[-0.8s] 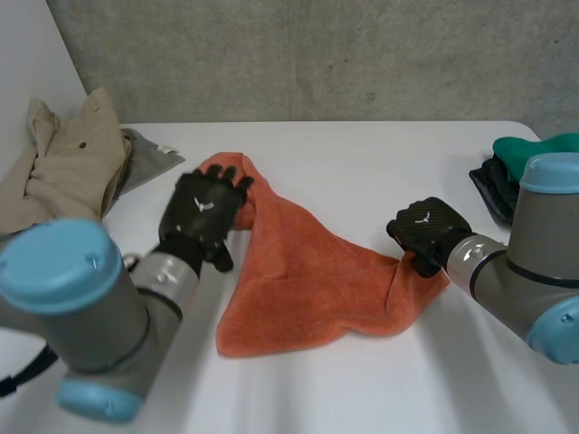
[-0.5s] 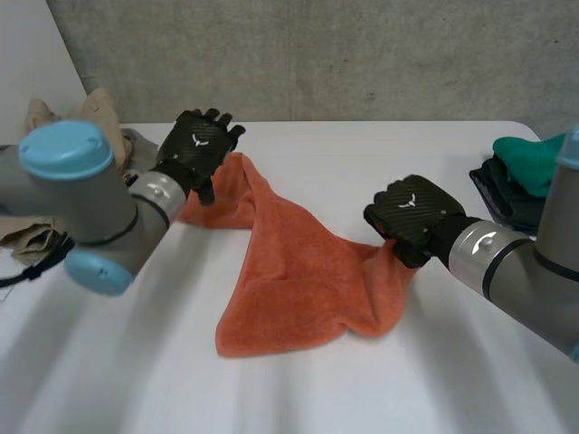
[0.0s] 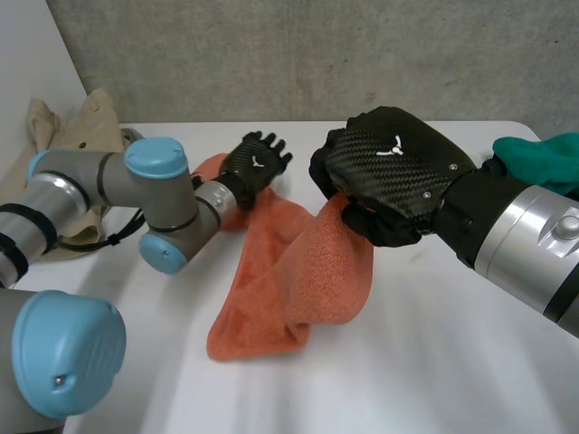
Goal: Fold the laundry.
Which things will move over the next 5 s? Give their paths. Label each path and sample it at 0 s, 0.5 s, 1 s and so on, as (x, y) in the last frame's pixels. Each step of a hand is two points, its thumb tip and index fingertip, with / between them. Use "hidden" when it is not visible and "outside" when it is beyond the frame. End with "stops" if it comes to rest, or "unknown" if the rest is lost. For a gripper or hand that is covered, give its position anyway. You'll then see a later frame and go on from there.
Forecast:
orange towel: (285, 263) (291, 251) (298, 238) (301, 231) (301, 231) (312, 223) (330, 210) (343, 207) (357, 205) (361, 204) (331, 209)
left robot hand: (248, 207)/(289, 156) (222, 213)/(256, 149) (197, 220)/(223, 142) (176, 219)/(200, 137) (161, 206)/(194, 136) (174, 207)/(208, 152) (205, 216)/(235, 180) (210, 212)/(238, 178) (214, 208)/(241, 176) (209, 208)/(235, 176) (169, 222)/(194, 181)
right robot hand: (345, 213)/(332, 197) (373, 194)/(360, 154) (401, 175)/(387, 110) (394, 194)/(382, 124) (334, 271)/(328, 225) (334, 239)/(328, 207) (374, 136)/(365, 109) (389, 126)/(380, 102) (404, 116)/(396, 95) (418, 116)/(410, 97) (426, 156)/(417, 139)

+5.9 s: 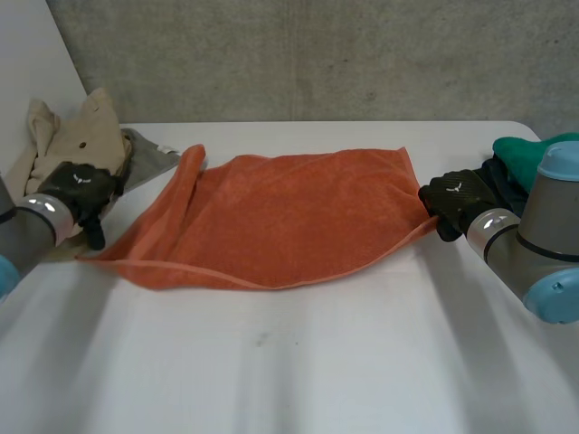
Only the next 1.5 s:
orange towel: (277, 219) (283, 231) (293, 229) (296, 199)
left robot hand: (98, 247)/(120, 191) (85, 295)/(113, 257) (86, 236)/(109, 210) (109, 137)/(128, 108)
right robot hand: (441, 228)/(430, 213) (466, 255)/(450, 240) (510, 234)/(489, 217) (512, 145)/(498, 127)

